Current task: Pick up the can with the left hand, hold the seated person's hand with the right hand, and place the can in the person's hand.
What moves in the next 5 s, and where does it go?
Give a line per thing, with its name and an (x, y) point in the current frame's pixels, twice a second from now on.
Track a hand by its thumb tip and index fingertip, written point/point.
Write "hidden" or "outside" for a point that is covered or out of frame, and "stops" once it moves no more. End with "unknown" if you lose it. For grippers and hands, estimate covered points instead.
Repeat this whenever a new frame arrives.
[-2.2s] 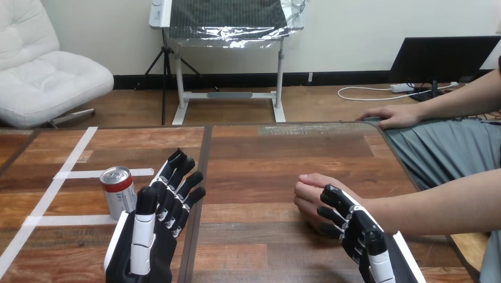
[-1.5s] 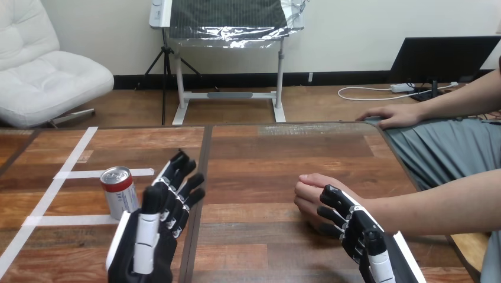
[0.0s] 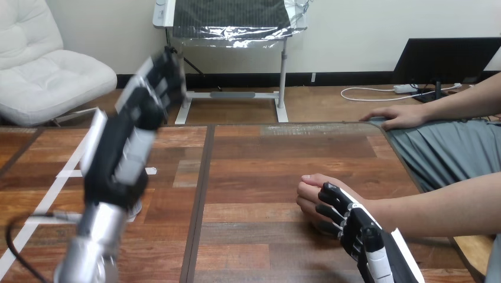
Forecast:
left robot hand: (153, 106)/(170, 49) (154, 95)/(151, 33) (155, 85)/(132, 17) (156, 91)/(121, 22) (157, 107)/(115, 42) (159, 124)/(109, 63) (159, 135)/(111, 81) (159, 146)/(114, 100) (162, 160)/(120, 115) (162, 166)/(122, 122) (162, 171)/(123, 127)

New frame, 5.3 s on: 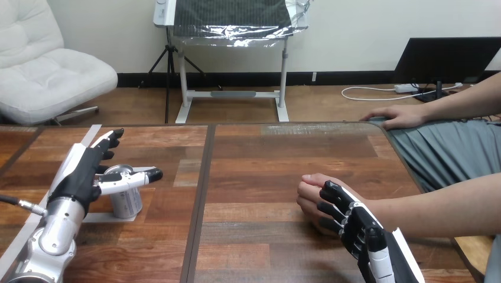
left robot hand: (161, 174)/(123, 131) (158, 178)/(120, 135) (155, 183)/(117, 140) (152, 187)/(115, 144) (149, 190)/(115, 146) (145, 194)/(116, 151) (143, 196)/(118, 155) (143, 199)/(121, 159) (142, 203)/(118, 164) (142, 206)/(116, 167) (142, 210)/(114, 170)

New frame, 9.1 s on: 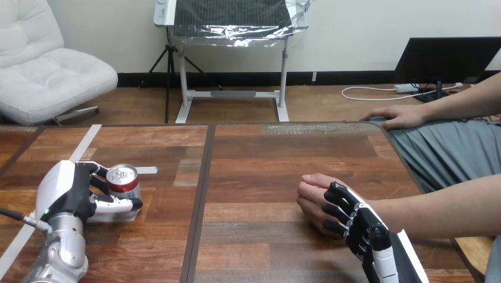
red and silver can: (124, 190) (125, 187) (126, 184) (129, 179) (139, 163) (149, 151) (160, 140) (164, 137) (168, 131) (172, 130) (172, 132)
left robot hand: (142, 203)/(112, 173) (143, 200)/(112, 170) (144, 197)/(113, 168) (147, 192)/(115, 163) (157, 178)/(124, 148) (167, 167)/(135, 134) (178, 158)/(146, 122) (183, 154)/(151, 117) (187, 149)/(155, 110) (190, 149)/(158, 109) (190, 151)/(159, 110)
right robot hand: (379, 228)/(332, 184) (374, 229)/(332, 184) (369, 230)/(332, 184) (369, 226)/(338, 176) (385, 197)/(367, 140) (388, 179)/(385, 114) (382, 168)/(395, 95) (369, 187)/(385, 106) (362, 213)/(366, 135) (365, 223)/(361, 146) (367, 228)/(360, 151)

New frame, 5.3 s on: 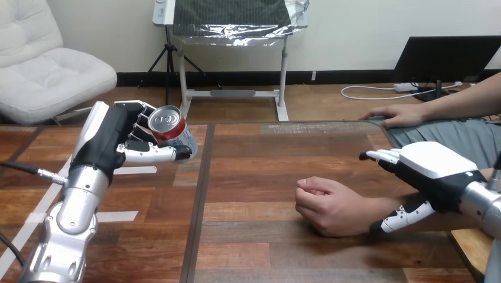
right robot hand: (370, 231)/(360, 156) (377, 235)/(365, 165) (380, 236)/(368, 171) (382, 238)/(370, 176) (381, 238)/(370, 180) (380, 241)/(370, 184) (375, 240)/(367, 184) (375, 243)/(367, 188) (380, 248)/(366, 192) (384, 254)/(367, 198) (384, 257)/(369, 200)

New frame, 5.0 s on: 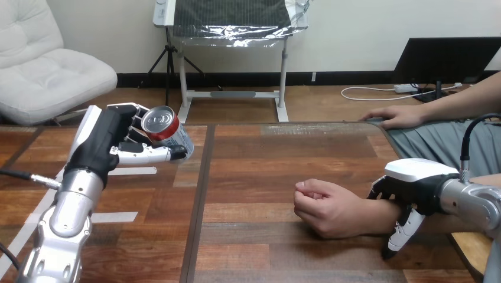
red and silver can: (168, 134) (166, 132) (166, 132) (170, 133) (185, 137) (204, 151) (218, 166) (228, 173) (240, 173) (246, 166) (251, 158)
left robot hand: (186, 152)/(153, 112) (185, 151)/(151, 111) (185, 151)/(151, 111) (190, 151)/(156, 112) (203, 155)/(170, 115) (220, 168)/(189, 128) (232, 182)/(204, 144) (241, 189)/(215, 150) (252, 189)/(228, 149) (258, 183)/(234, 142) (263, 175)/(240, 134)
right robot hand: (384, 257)/(369, 200) (381, 259)/(371, 201) (381, 260)/(371, 201) (377, 254)/(372, 200) (372, 249)/(371, 197) (366, 242)/(368, 191) (358, 232)/(363, 183) (348, 228)/(354, 178) (337, 226)/(344, 177) (330, 223)/(338, 174) (324, 219)/(333, 170)
human hand on the left: (296, 185)/(297, 195) (295, 185)/(296, 195) (294, 187)/(294, 196) (293, 187)/(290, 195) (294, 182)/(276, 199) (296, 167)/(260, 202) (291, 153)/(248, 204) (279, 147)/(237, 208) (268, 144)/(226, 209) (265, 137)/(228, 199) (265, 129)/(233, 187)

